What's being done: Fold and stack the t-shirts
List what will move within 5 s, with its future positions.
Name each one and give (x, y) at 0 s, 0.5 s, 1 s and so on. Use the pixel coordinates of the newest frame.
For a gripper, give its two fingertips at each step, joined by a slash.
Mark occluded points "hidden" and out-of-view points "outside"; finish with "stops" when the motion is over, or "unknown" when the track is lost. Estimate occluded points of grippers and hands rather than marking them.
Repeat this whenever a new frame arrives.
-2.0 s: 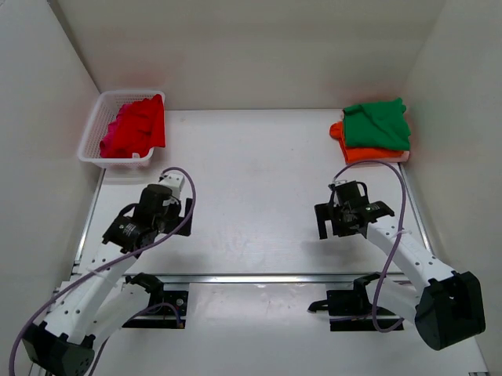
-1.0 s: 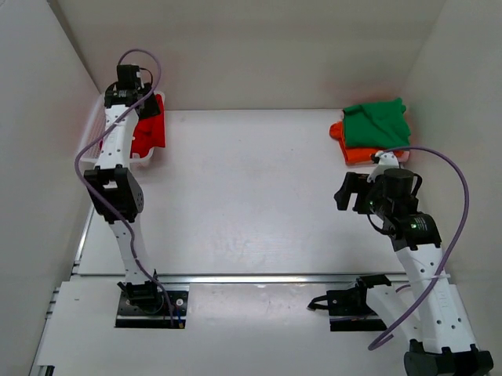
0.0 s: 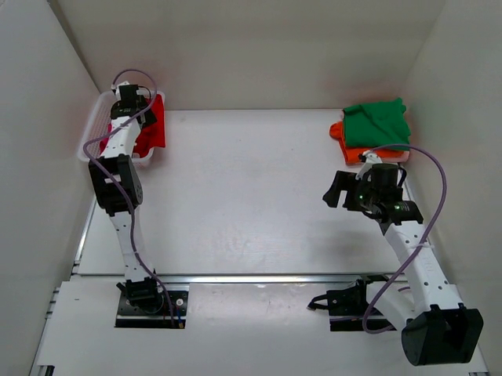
red t-shirt: (139, 128) (139, 129) (145, 122) (180, 98) (222, 179) (232, 209) stops
robot's left gripper: (135, 129)/(150, 122) (136, 135)/(147, 128) (135, 121)/(135, 120) (162, 49)/(162, 49) (196, 122)/(206, 116) (203, 182)/(220, 176) (225, 182)/(241, 182) (250, 194)/(266, 192) (251, 188)/(264, 185) (259, 182)/(268, 178) (256, 177)/(256, 177)
robot's right gripper: (324, 197)/(348, 199) (322, 196)/(344, 199) (315, 196)/(337, 199) (313, 202)/(335, 204) (317, 201)/(337, 202) (306, 212)/(325, 213) (299, 213)/(318, 214) (310, 208)/(329, 212) (310, 206)/(329, 210) (312, 205)/(330, 209) (293, 218)/(310, 218)

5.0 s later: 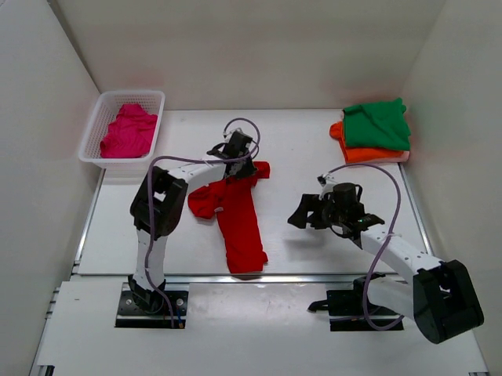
red t-shirt: (232, 210) (232, 210) (231, 210) (230, 209) (226, 210) (226, 209) (225, 209) (223, 210) (222, 178) (238, 168) (213, 180)
robot's left gripper: (253, 173)/(253, 173) (254, 170)/(262, 167) (249, 173)/(264, 166) (248, 164)/(259, 158) (229, 161)/(243, 153) (215, 152)/(228, 145) (226, 157)/(234, 155) (224, 168)/(224, 168) (203, 107)/(203, 107) (174, 94)/(174, 94) (155, 98)/(155, 98)
robot's right gripper: (288, 220)/(305, 219) (267, 252)/(275, 250) (258, 264)/(265, 262) (260, 264)/(263, 264) (262, 262)/(265, 261) (263, 261)/(266, 260) (263, 259)/(266, 258) (264, 258)/(266, 257) (285, 219)/(286, 219) (336, 172)/(338, 172) (308, 204)/(310, 204)

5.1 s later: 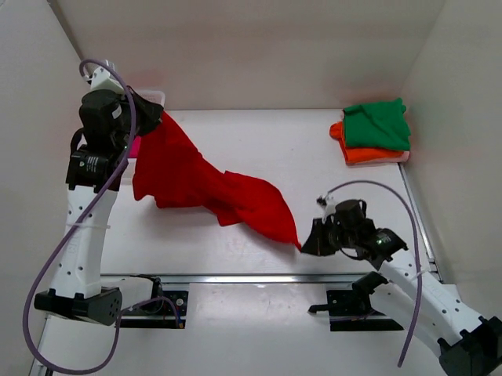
red t-shirt: (209, 183) (225, 203) (235, 216) (237, 217) (237, 186) (235, 160) (229, 162) (238, 148) (235, 119) (228, 119) (236, 146)
robot's left gripper: (160, 105)/(160, 105) (161, 132)/(161, 132) (166, 184)/(166, 184) (171, 205)/(171, 205) (168, 190)/(168, 190) (130, 85)/(130, 85) (102, 70)/(102, 70) (174, 88)/(174, 88) (142, 47)/(142, 47) (164, 99)/(164, 99) (118, 37)/(118, 37)
robot's right gripper: (301, 249)/(303, 248) (296, 221)/(305, 221) (243, 177)/(254, 172) (227, 182)/(236, 176) (238, 164)/(239, 163) (365, 78)/(368, 77) (377, 86)/(380, 85) (318, 101)/(320, 100) (329, 70)/(331, 70) (335, 121)/(337, 120) (384, 65)/(387, 63)

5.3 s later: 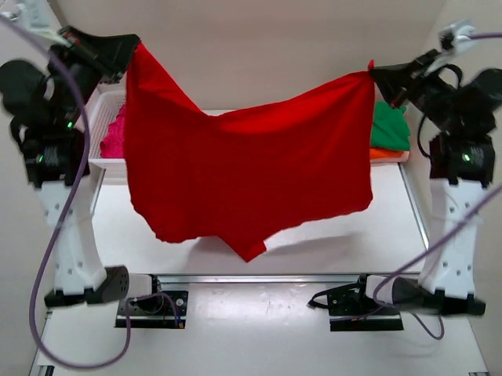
red t-shirt: (240, 161) (249, 130) (254, 92) (254, 162) (254, 200) (253, 201) (252, 197) (253, 196) stops
robot's left gripper: (137, 33)/(137, 33) (170, 60)/(170, 60) (155, 59)/(155, 59) (201, 210)/(201, 210) (196, 226)/(196, 226) (191, 204)/(191, 204) (194, 181)/(194, 181) (196, 176)/(196, 176) (200, 166)/(200, 166) (201, 161)/(210, 156) (192, 204)/(201, 200)
robot's right gripper: (368, 68)/(371, 67) (327, 67)/(328, 67) (359, 71)/(361, 71) (328, 190)/(330, 191) (330, 223)/(332, 224) (338, 223)/(340, 223) (341, 222)/(343, 223) (343, 220)/(345, 220) (343, 219)/(345, 220) (341, 218)/(348, 222) (341, 203)/(356, 209)

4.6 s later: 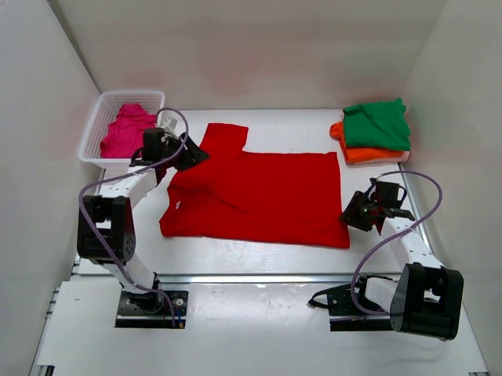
red t-shirt: (254, 193) (254, 193) (254, 193) (253, 191) (253, 191) (252, 198) (249, 215) stops
robot's left gripper: (200, 161)/(208, 156) (193, 209)/(202, 205) (187, 231)/(195, 228) (180, 249)/(187, 248) (194, 179)/(201, 177) (201, 216)/(205, 215) (181, 230)/(186, 228) (189, 125)/(199, 120) (189, 139)/(199, 134) (196, 145)/(203, 142) (204, 146)/(204, 146)
robot's right gripper: (340, 218)/(349, 222) (340, 202)/(355, 207) (305, 215)/(319, 219) (305, 210)/(319, 214) (311, 164)/(326, 167) (293, 195)/(307, 196) (294, 209)/(308, 210) (308, 149)/(323, 152) (308, 156)/(322, 159) (314, 158)/(330, 162) (321, 159)/(323, 159)

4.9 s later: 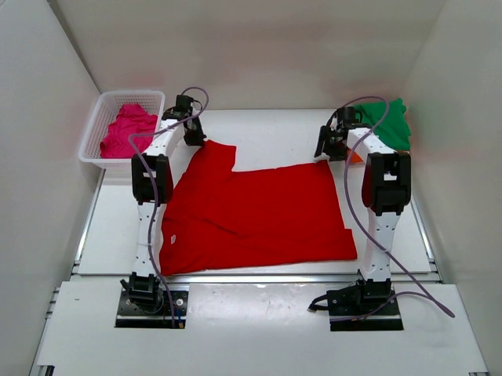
red t-shirt: (249, 215) (249, 214) (249, 216) (251, 222) (252, 229) (253, 232) (253, 233) (253, 233) (259, 222) (264, 209) (260, 199)
robot's left gripper: (204, 145)/(204, 145) (201, 149)/(201, 149) (195, 154)/(195, 154) (185, 184)/(185, 184) (181, 214)/(181, 214) (182, 231)/(182, 231) (180, 241)/(180, 241) (182, 234)/(187, 231) (191, 239)/(197, 235) (219, 198)/(225, 197) (239, 148)/(244, 147)
robot's right gripper: (316, 157)/(329, 160) (321, 153)/(323, 153) (327, 169)/(328, 169) (338, 183)/(339, 184) (342, 197)/(344, 197) (345, 207)/(347, 207) (348, 215)/(350, 215) (345, 207)/(356, 209) (310, 200)/(322, 200) (307, 218)/(319, 220) (269, 234)/(277, 236)

